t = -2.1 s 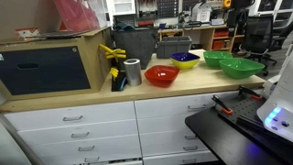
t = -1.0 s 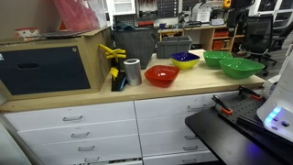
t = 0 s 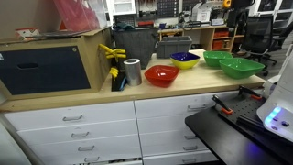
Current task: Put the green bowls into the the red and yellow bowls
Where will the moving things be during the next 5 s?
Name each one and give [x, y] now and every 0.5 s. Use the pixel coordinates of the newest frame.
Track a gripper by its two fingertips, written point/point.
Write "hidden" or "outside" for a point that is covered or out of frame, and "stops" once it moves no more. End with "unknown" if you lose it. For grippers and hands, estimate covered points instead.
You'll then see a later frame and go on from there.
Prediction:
large green bowl: [241, 68] [241, 68] [241, 68] [241, 68] [241, 68] [241, 68] [238, 68] [231, 68] [222, 68] [208, 68] [207, 68]
gripper: [238, 34]/[231, 37] [231, 36]/[224, 39] [216, 47]/[209, 51] [217, 50]/[209, 53] [227, 53]/[217, 56] [230, 64]/[220, 66] [224, 71]/[220, 72] [217, 70]/[216, 71] [210, 70]/[209, 71] [195, 59]/[194, 60] [188, 53]/[187, 54]

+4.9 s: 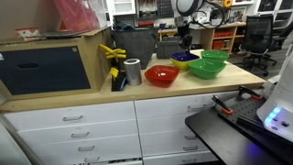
large green bowl: [207, 68] [207, 68] [207, 68] [208, 68] [209, 68] [209, 67] [205, 64] [200, 61] [195, 58] [185, 56] [173, 57]
gripper: [188, 53]/[187, 54] [192, 56]/[189, 58] [199, 58]/[193, 63] [202, 65]/[196, 70] [205, 71]/[201, 76] [201, 74]/[200, 75] [201, 71]/[201, 71] [204, 69]/[203, 70] [196, 65]/[196, 65] [180, 61]/[180, 62] [169, 64]/[169, 64]

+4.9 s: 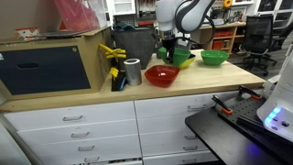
large green bowl: [174, 56] [168, 60] [163, 59] [163, 65] [162, 71] [162, 73] [164, 73] [165, 73] [164, 74] stops
gripper: [171, 62]/[171, 63] [165, 65]/[165, 65] [160, 65]/[160, 65] [159, 67]/[159, 67] [165, 67]/[165, 71] [169, 62]/[167, 69] [178, 65]/[177, 68] [179, 70]/[179, 70] [175, 69]/[175, 69] [174, 55]/[170, 59] [183, 46]/[176, 51]

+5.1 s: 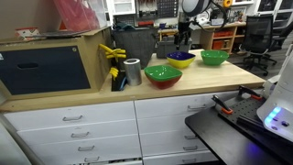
gripper: [185, 45]/[178, 50] [197, 40]/[190, 44] [208, 36]/[204, 40] [218, 38]/[214, 42] [221, 40]/[217, 44] [221, 41]/[217, 46] [217, 50]/[213, 55] [214, 58]/[212, 62] [212, 62]/[211, 63] [210, 59]/[209, 60] [211, 56]/[210, 57]

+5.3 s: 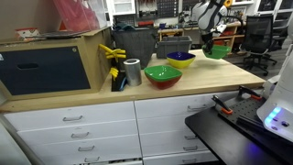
small green bowl: [216, 51] [206, 49] [198, 49] [194, 49] [191, 49] [187, 50] [184, 53] [181, 56] stops
gripper: [211, 54]/[210, 55] [202, 50]/[202, 51] [192, 52]/[192, 52] [189, 52]/[188, 52] [184, 50]/[183, 51] [179, 50]/[179, 50] [175, 52]/[175, 52] [174, 51]/[171, 52] [179, 43]/[171, 45] [189, 35]/[183, 36] [197, 23]/[193, 22]

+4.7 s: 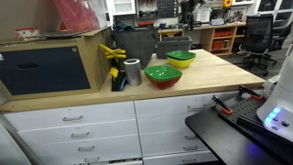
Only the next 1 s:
gripper: [191, 31]/[187, 31] [201, 21]/[198, 19] outside

